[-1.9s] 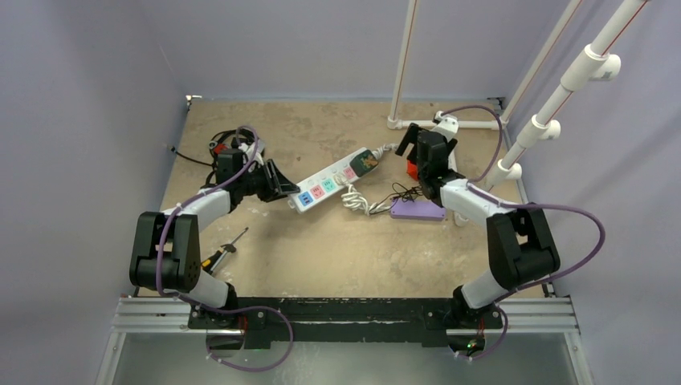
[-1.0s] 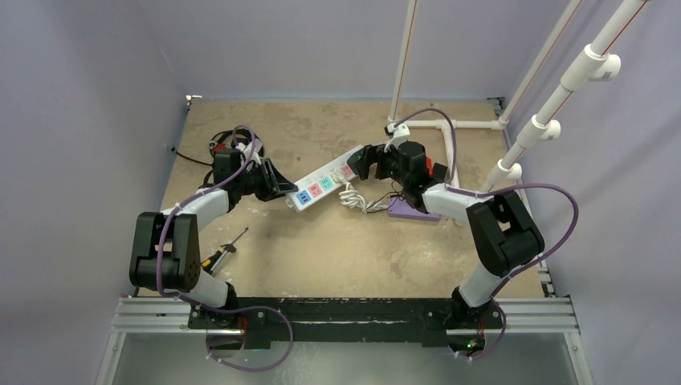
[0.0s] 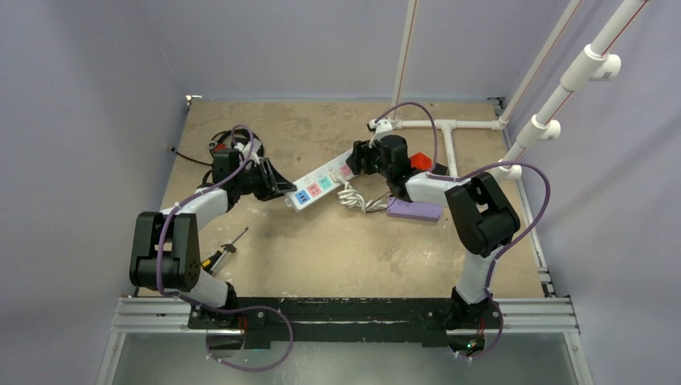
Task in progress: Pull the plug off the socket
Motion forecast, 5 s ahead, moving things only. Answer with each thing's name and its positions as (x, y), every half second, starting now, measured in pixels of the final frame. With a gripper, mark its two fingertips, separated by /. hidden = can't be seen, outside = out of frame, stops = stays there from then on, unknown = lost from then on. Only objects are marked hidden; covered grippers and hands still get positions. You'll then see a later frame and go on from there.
white power strip with coloured sockets: (331, 180) (321, 187) (305, 208) (299, 218) (295, 224) stops
dark green cube plug adapter: (362, 163) (352, 168) (331, 183) (322, 189) (316, 196) stops
white plug with bundled cord: (353, 199) (349, 202) (335, 218) (331, 225) (328, 230) (326, 233) stops
purple power strip: (414, 211) (411, 211) (398, 216) (392, 218) (389, 219) hidden (386, 223) stops
robot's left gripper: (290, 190)/(295, 187) (275, 194)/(292, 185) (278, 189)/(297, 184) (290, 200)/(303, 195) (298, 198)/(301, 196) (300, 196)/(300, 196) (289, 198)/(301, 193) (294, 199)/(304, 194) (301, 201)/(306, 199) stops
robot's right gripper: (348, 159)/(365, 154) (342, 167)/(359, 160) (319, 186)/(333, 176) (312, 194)/(325, 182) (308, 198)/(321, 185) (305, 201)/(317, 188) (309, 202)/(322, 190) stops

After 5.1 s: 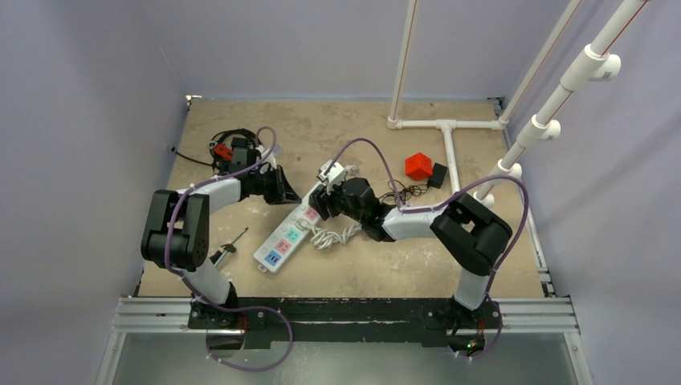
white plug with bundled cord: (325, 235) (321, 233) (319, 231) (317, 229) stops
robot's right gripper: (311, 201)/(324, 189) (308, 198)/(321, 187) (311, 192)/(325, 182) (307, 194)/(322, 184) (307, 190)/(321, 180) (309, 188)/(322, 178) (305, 191)/(320, 182) (310, 184)/(324, 176) stops

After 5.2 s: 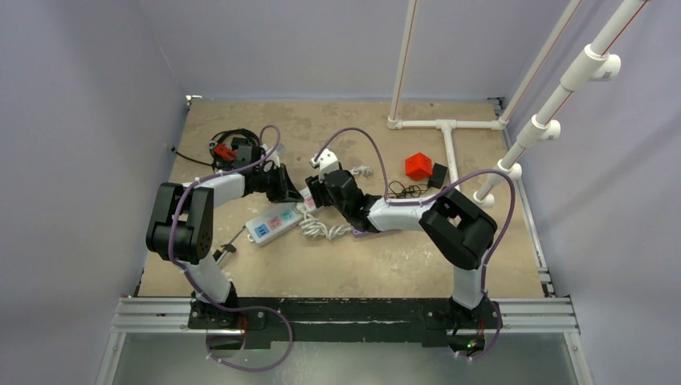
dark green cube plug adapter: (319, 190) (323, 188) (321, 189) (325, 187) (328, 181) (330, 174) (369, 158) hidden hidden (397, 182) (399, 183)
robot's left gripper: (303, 199)/(303, 199) (303, 199)/(303, 199) (304, 199)/(304, 199) (304, 199)/(304, 199) (304, 200)/(304, 200) (304, 200)/(304, 200) (304, 199)/(305, 198) (296, 184)/(309, 183) (289, 183)/(305, 182) (278, 175)/(295, 173) (265, 167)/(284, 166)
robot's right gripper: (312, 188)/(327, 179) (315, 186)/(330, 178) (315, 189)/(330, 180) (318, 185)/(333, 177) (317, 187)/(333, 179) (322, 167)/(337, 160) (354, 153)/(371, 151) (376, 160)/(393, 161) (376, 158)/(403, 162) (381, 138)/(411, 144) (293, 207)/(319, 194)

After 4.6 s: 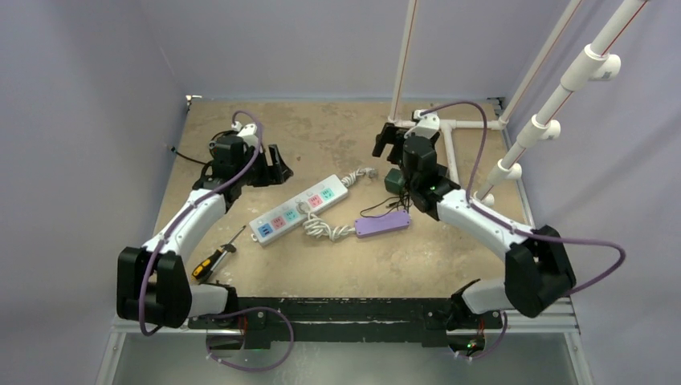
white power strip with coloured sockets: (299, 210) (299, 210) (299, 210) (302, 208) (310, 206) (317, 202) (317, 201) (316, 198) stops
white plug with bundled cord: (321, 224) (321, 224) hidden hidden (336, 220) stops
purple power strip: (382, 224) (382, 224) (383, 223) (389, 223) (396, 226) (401, 229) (402, 229) (405, 230) stops
robot's left gripper: (274, 173)/(292, 172) (264, 168)/(284, 166) (262, 169)/(281, 167) (262, 171)/(282, 169) (272, 181)/(292, 179) (287, 193)/(303, 190) (304, 199)/(314, 197) (308, 196)/(313, 196) (304, 192)/(310, 192) stops
robot's right gripper: (377, 136)/(407, 140) (289, 218)/(314, 204) (297, 219)/(313, 208) (304, 211)/(305, 211) (322, 209)/(325, 208) (326, 206)/(328, 205) stops

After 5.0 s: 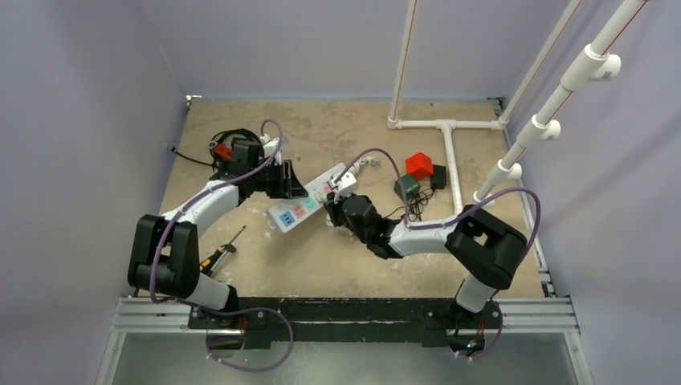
white power strip with coloured sockets: (311, 198) (312, 197) (311, 198) (309, 198) (305, 198) (302, 196) stops
white plug with bundled cord: (338, 217) (340, 216) (340, 217) (340, 218) (337, 217) (334, 216) (327, 220) (332, 213) (348, 199) (373, 179) (380, 176)
purple power strip: (409, 231) (409, 231) (407, 231) (405, 231) (401, 231) (398, 230) (392, 233) (389, 234) (390, 233) (401, 225) (401, 223)
robot's left gripper: (302, 194)/(308, 194) (304, 193)/(310, 194) (303, 196)/(309, 196) (302, 197)/(308, 198) (299, 197)/(305, 198) (296, 196)/(302, 196) (296, 197)/(302, 197) (291, 197)/(297, 197) (291, 198)/(297, 197) (293, 192)/(301, 191) (278, 198)/(302, 196)
robot's right gripper: (325, 202)/(328, 200) (327, 201)/(329, 200) (316, 201)/(329, 193) (318, 194)/(330, 187) (317, 204)/(327, 196) (316, 200)/(321, 197) (319, 203)/(321, 202) (311, 204)/(312, 203) (347, 171)/(349, 171) (376, 150)/(383, 151) (374, 147)/(400, 152)

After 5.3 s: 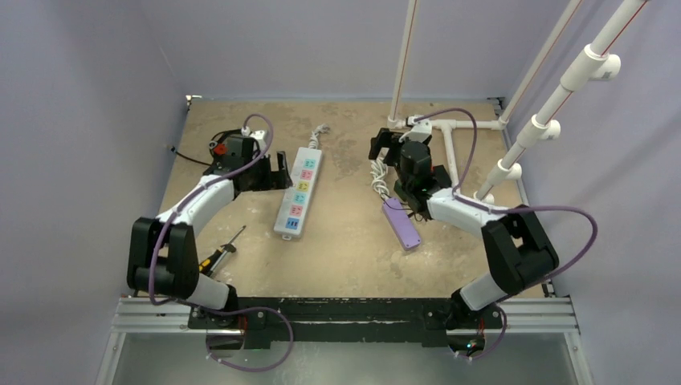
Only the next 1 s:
robot's left gripper: (266, 184)/(292, 183) (244, 152)/(274, 153) (219, 154)/(254, 159)
robot's right gripper: (373, 138)/(401, 141) (395, 123)/(426, 113) (424, 124)/(458, 117)

